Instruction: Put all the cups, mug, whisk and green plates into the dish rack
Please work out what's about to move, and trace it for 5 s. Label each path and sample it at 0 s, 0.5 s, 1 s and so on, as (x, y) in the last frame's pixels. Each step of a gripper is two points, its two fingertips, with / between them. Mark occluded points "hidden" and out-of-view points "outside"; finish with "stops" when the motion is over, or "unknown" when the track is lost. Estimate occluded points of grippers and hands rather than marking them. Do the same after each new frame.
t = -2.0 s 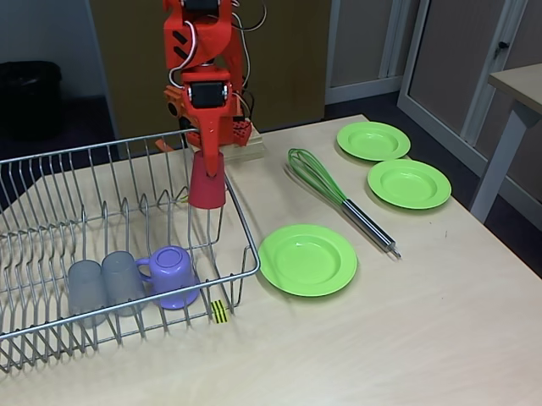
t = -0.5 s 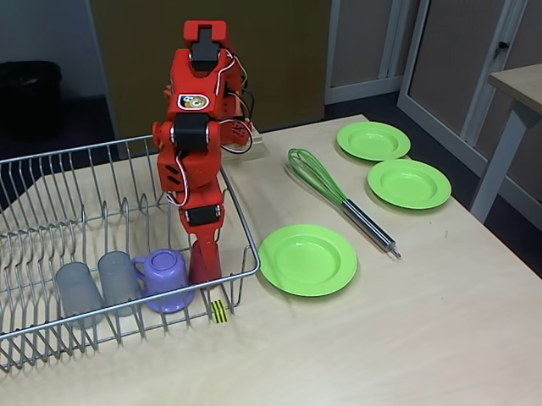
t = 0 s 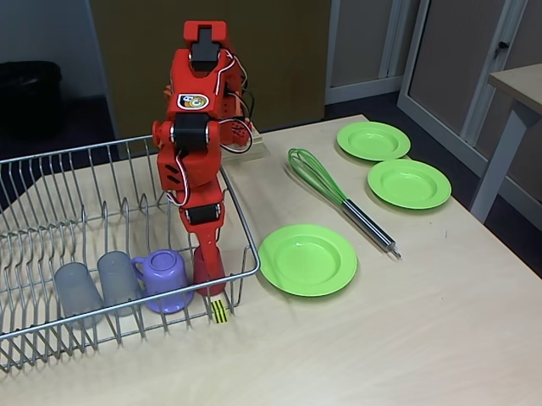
green whisk with steel handle: (339, 197) (339, 197) (339, 197) (339, 197) (339, 197) (339, 197) (338, 198) (332, 189) (330, 165) (253, 130) (129, 107)
gripper: (204, 246)/(209, 275) (191, 230)/(196, 257) (207, 185)/(200, 207) (304, 167)/(292, 182) (388, 193)/(374, 213) (378, 208)/(363, 227) (370, 221)/(361, 233) (367, 210)/(366, 212) (390, 178)/(390, 180) (330, 159)/(333, 160) (189, 142)/(190, 144)

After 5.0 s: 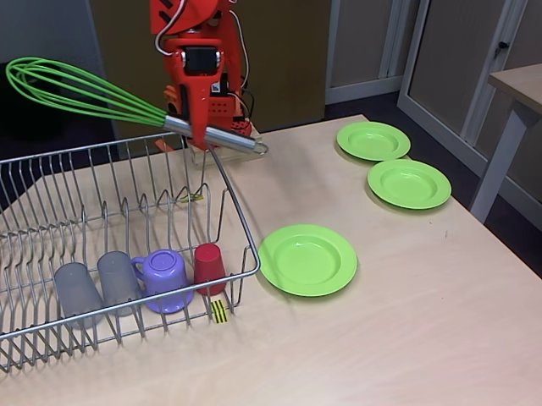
green whisk with steel handle: (129, 107) (86, 191) (88, 238) (92, 253) (106, 273) (108, 280) stops
purple mug: (164, 281) (164, 281) (164, 281) (167, 286) (171, 292) stops
translucent grey cup: (79, 295) (79, 295) (79, 295) (79, 296) (82, 302) (82, 305) stops
gripper: (189, 142)/(190, 144) (140, 206)/(141, 209) (146, 240)/(148, 244) (149, 253)/(151, 259) (153, 261)/(157, 272) (157, 261)/(165, 280) (165, 257)/(172, 274) (163, 243)/(164, 244) (183, 199)/(183, 199) (263, 185)/(263, 186) (297, 206)/(300, 219)

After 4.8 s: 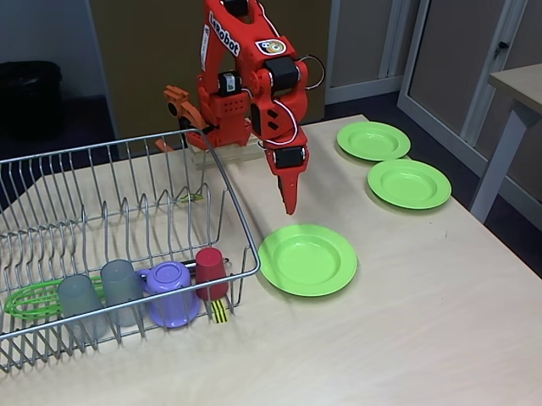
green plate: (307, 260) (307, 260) (308, 259) (310, 258) (313, 257) (320, 250) (345, 220) (315, 190) (260, 168) (147, 177) (108, 190)
gripper: (289, 204)/(291, 210) (301, 210)/(306, 229) (302, 224)/(307, 243) (301, 238)/(303, 252) (299, 247)/(300, 250) (321, 217)/(321, 218) (350, 186)/(350, 186) (357, 148)/(357, 148) (259, 123)/(259, 123) (147, 143)/(147, 143) (114, 157)/(113, 157)

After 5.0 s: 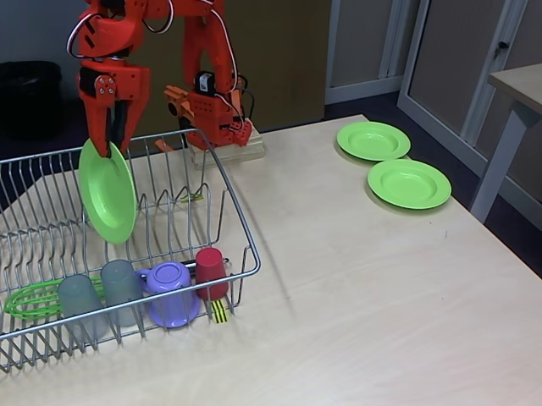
green plate: (108, 190) (98, 207) (95, 220) stops
green plate: (409, 184) (409, 184) (409, 184) (409, 184) (409, 184) (409, 184) (409, 184) (410, 183) (412, 183) (413, 183) (362, 183)
gripper: (114, 157)/(113, 157) (105, 174)/(105, 174) (103, 188)/(96, 191) (108, 186)/(93, 193) (116, 156)/(104, 160) (281, 152)/(281, 154) (382, 173)/(377, 183) (408, 190)/(400, 205) (413, 193)/(405, 208) (403, 197)/(401, 200) (368, 182)/(368, 182)

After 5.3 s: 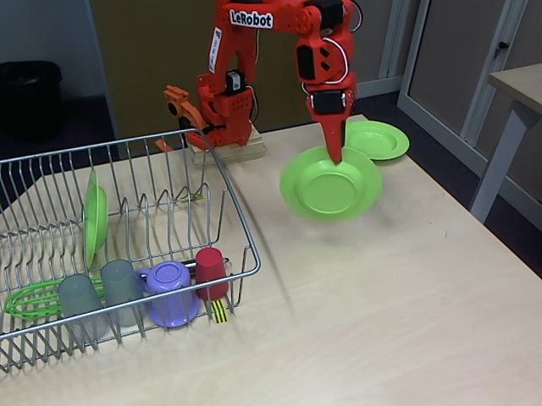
green plate: (331, 184) (234, 185) (136, 186) (126, 203) (126, 215) stops
gripper: (344, 156)/(344, 156) (237, 112)/(237, 112) (137, 158)/(137, 158) (136, 177)/(136, 177) (144, 185)/(136, 187) (128, 161)/(119, 163) (220, 149)/(217, 149) (356, 151)/(356, 151) (383, 150)/(375, 162) (382, 147)/(373, 160) (381, 160)/(379, 163)

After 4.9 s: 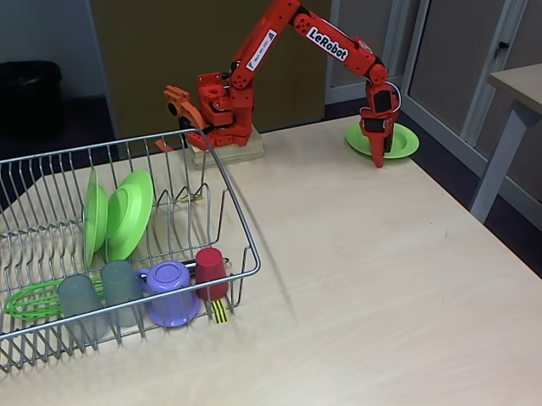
green plate: (382, 140) (366, 142) (335, 147) (292, 143) (246, 134) (190, 170) (180, 196) (173, 208) (163, 205) (159, 205) (167, 211)
gripper: (385, 158)/(380, 166) (370, 147)/(369, 149) (340, 131)/(340, 131) (311, 117)/(311, 117) (240, 101)/(240, 101) (189, 139)/(189, 139) (182, 167)/(182, 167) (172, 177)/(172, 177) (164, 175)/(163, 175) (164, 168)/(156, 169) (176, 134)/(174, 134)

